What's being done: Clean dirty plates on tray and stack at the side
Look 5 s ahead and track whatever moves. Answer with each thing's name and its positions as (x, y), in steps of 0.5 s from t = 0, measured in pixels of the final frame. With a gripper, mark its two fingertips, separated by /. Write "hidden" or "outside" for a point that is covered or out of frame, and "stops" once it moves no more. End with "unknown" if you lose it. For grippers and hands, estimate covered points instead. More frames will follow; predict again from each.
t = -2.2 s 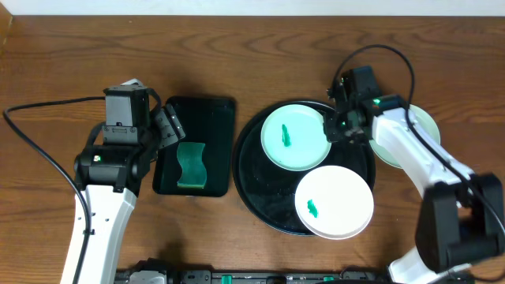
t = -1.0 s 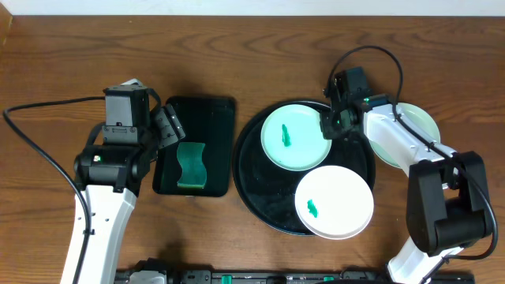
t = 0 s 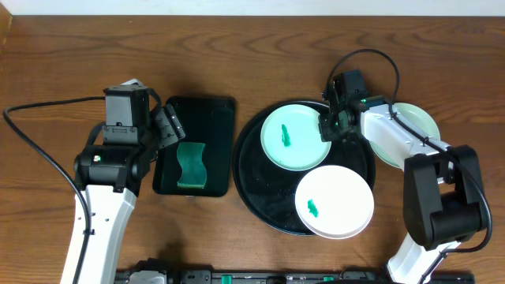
robot's left gripper: (142, 127)/(174, 115) (141, 127)/(174, 115) (150, 163)/(188, 148) (176, 157)/(201, 150) (179, 157)/(200, 153) (180, 161)/(200, 159) (181, 160)/(201, 157) (180, 158)/(199, 155) (180, 163)/(199, 160) (183, 163)/(198, 160) (191, 163)/(193, 163)

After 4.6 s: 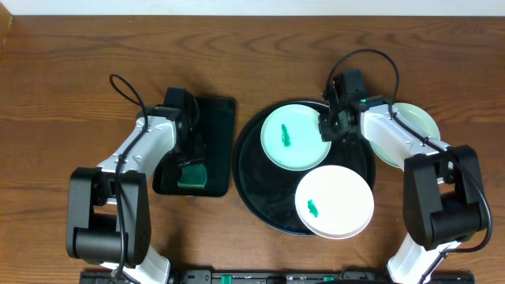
green sponge: (192, 165) (193, 166) (187, 144) (186, 144) (186, 143) (185, 143) (185, 143) (186, 143) (186, 141) (184, 120) (194, 117)
robot's left gripper: (183, 163)/(198, 160) (191, 163)/(193, 163) (184, 138)/(186, 138) (175, 130)/(177, 129) (179, 135)/(181, 134) (181, 137)/(183, 137) (181, 137)/(183, 137) (181, 138)/(183, 138) (181, 134)/(183, 133) (179, 105)/(181, 105) (191, 117)/(193, 117)

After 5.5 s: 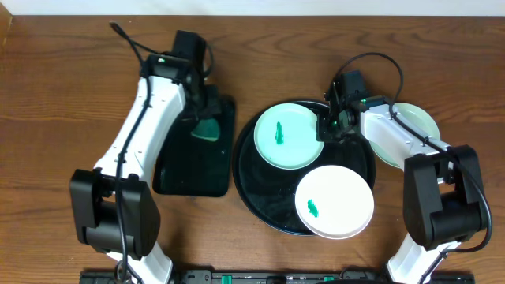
green sponge: (207, 120) (247, 120) (258, 124) (260, 129) (263, 129) (265, 133) (264, 136) (262, 140) (261, 143) (263, 144) (268, 145)
mint green plate: (289, 136) (289, 136) (287, 137) (284, 139) (277, 145) stops
robot's left gripper: (204, 112)/(206, 112) (250, 110)/(252, 110) (258, 111)/(260, 111) (259, 121)/(261, 121) (261, 120)/(263, 120) (262, 125)/(264, 125) (261, 132)/(263, 132) (260, 135)/(262, 134) (259, 137)/(261, 136) (262, 138)/(264, 138) (270, 138)/(271, 138)
robot's right gripper: (323, 133)/(323, 133) (323, 133)/(323, 133) (319, 134)/(319, 134) (317, 135)/(317, 135) (310, 140)/(310, 140) stops

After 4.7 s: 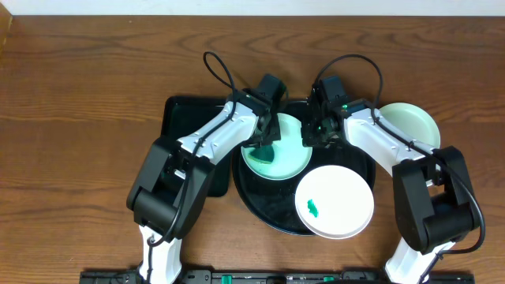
green sponge: (264, 145) (271, 145) (267, 145) (263, 145) (261, 145) (273, 144) (280, 137) (266, 134) (260, 146) (277, 146) (285, 138)
robot's left gripper: (264, 138)/(266, 138) (275, 139)/(277, 138) (275, 110)/(277, 110) (261, 126)/(263, 126) (259, 139)/(261, 139) (280, 136)/(282, 136) (284, 127)/(286, 126) (259, 130)/(261, 129) (256, 140)/(257, 139) (277, 138)/(279, 138) (286, 133)/(288, 133)

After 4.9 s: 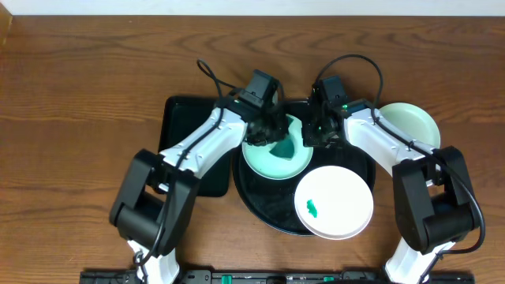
green sponge: (283, 139) (294, 136) (294, 142) (282, 143) (271, 130) (226, 135) (199, 146) (195, 152) (190, 158) stops
robot's left gripper: (283, 132)/(285, 132) (292, 131)/(294, 130) (294, 138)/(296, 138) (282, 142)/(284, 141) (269, 120)/(271, 120) (217, 128)/(219, 127) (192, 152)/(194, 151) (184, 155)/(195, 153) (169, 123)/(192, 119) (123, 120)/(155, 108) (123, 120)/(155, 108)

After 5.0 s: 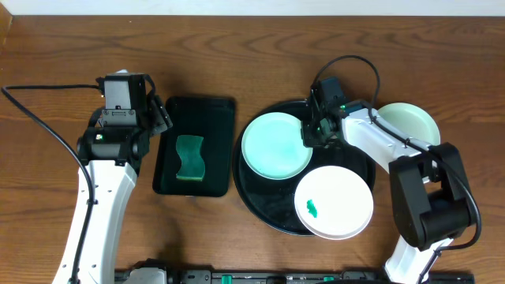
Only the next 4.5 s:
mint green plate: (277, 146) (278, 146) (284, 143) (290, 140) (285, 134) (263, 123) (240, 113) (225, 106) (211, 101) (196, 95)
robot's right gripper: (309, 138)/(312, 138) (311, 138)/(311, 138) (319, 133)/(319, 133) (321, 136)/(321, 136) (332, 132)/(332, 132) (329, 111)/(329, 111) (280, 105)/(280, 105) (247, 104)/(247, 104) (245, 91)/(245, 91) (233, 81)/(233, 81)

